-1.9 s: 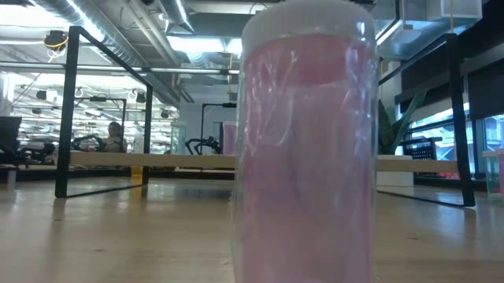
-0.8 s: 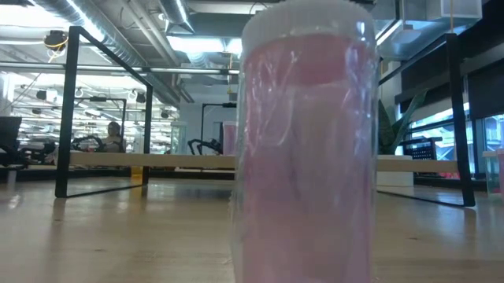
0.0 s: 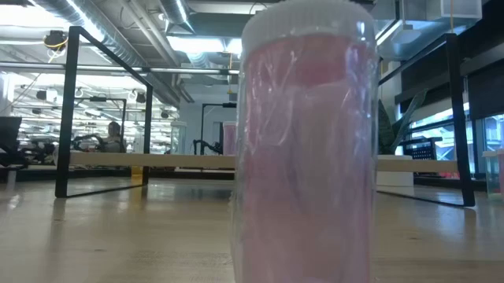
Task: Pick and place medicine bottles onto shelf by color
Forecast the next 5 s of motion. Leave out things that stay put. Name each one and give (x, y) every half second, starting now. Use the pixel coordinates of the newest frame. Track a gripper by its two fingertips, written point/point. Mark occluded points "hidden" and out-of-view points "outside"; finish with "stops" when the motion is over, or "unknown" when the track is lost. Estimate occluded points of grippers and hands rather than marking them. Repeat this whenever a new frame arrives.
yellow medicine bottle: hidden hidden hidden hidden (422, 206) (464, 229) (494, 244) stops
robot's right gripper: outside outside outside/(288, 18) (421, 15)/(279, 56) outside/(389, 63) outside/(357, 135) (433, 138)/(335, 157) (465, 74)/(368, 132) outside outside outside/(408, 58)

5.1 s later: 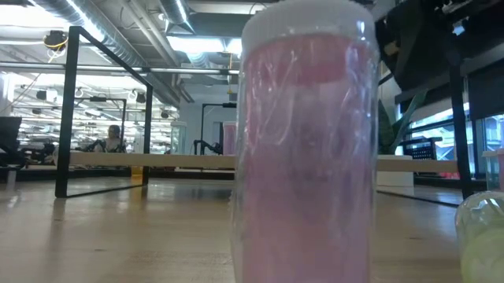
yellow medicine bottle: (495, 244) (495, 244) (495, 244) (495, 244) (495, 244) (495, 244) (495, 244) (495, 244) (495, 244) (493, 244) (480, 230)
robot's right gripper: outside/(408, 64) outside/(420, 112) outside/(410, 148) outside/(416, 194) outside/(418, 197) outside/(417, 195) outside/(420, 199) outside/(438, 205) outside/(449, 198) outside/(450, 201) outside/(466, 203)

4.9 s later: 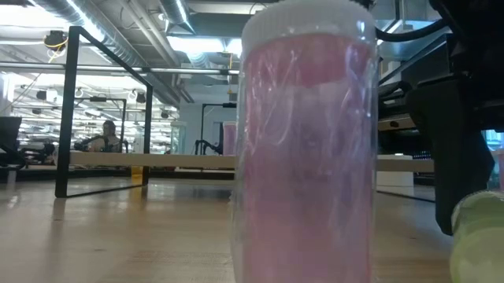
yellow medicine bottle: (489, 244) (443, 173) (397, 101) hidden hidden hidden hidden hidden hidden (377, 126) (381, 127)
robot's right gripper: outside/(465, 202) outside/(449, 199) (424, 94)/(385, 111) (359, 15)/(353, 36) (348, 30)/(350, 40) (334, 59)/(342, 66) (354, 85)/(363, 90) (361, 96)/(370, 99) (365, 99)/(374, 102) (388, 104)/(397, 106) (388, 100)/(397, 103)

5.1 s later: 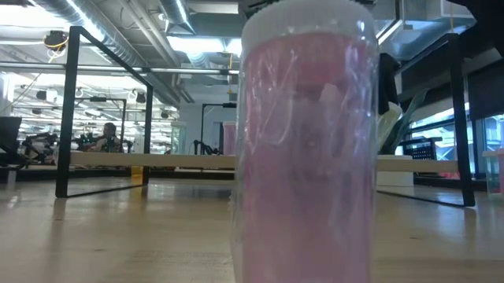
yellow medicine bottle: (382, 127) (403, 117) (467, 107) (457, 123) (461, 123) hidden hidden hidden hidden hidden hidden
wooden shelf with black frame: (265, 118) (267, 118) (276, 117) stops
robot's right gripper: (388, 98)/(398, 102) (405, 79)/(415, 85) outside (449, 90)/(451, 95) outside/(501, 78) outside outside outside outside outside outside

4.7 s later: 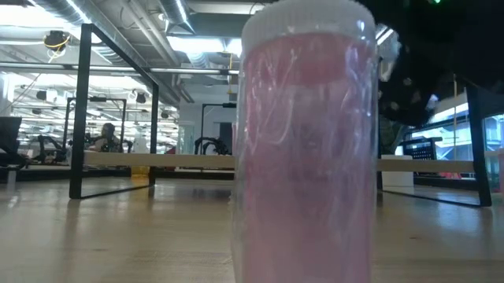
robot's right gripper: outside outside outside outside outside outside (460, 59)/(452, 71) outside outside outside outside

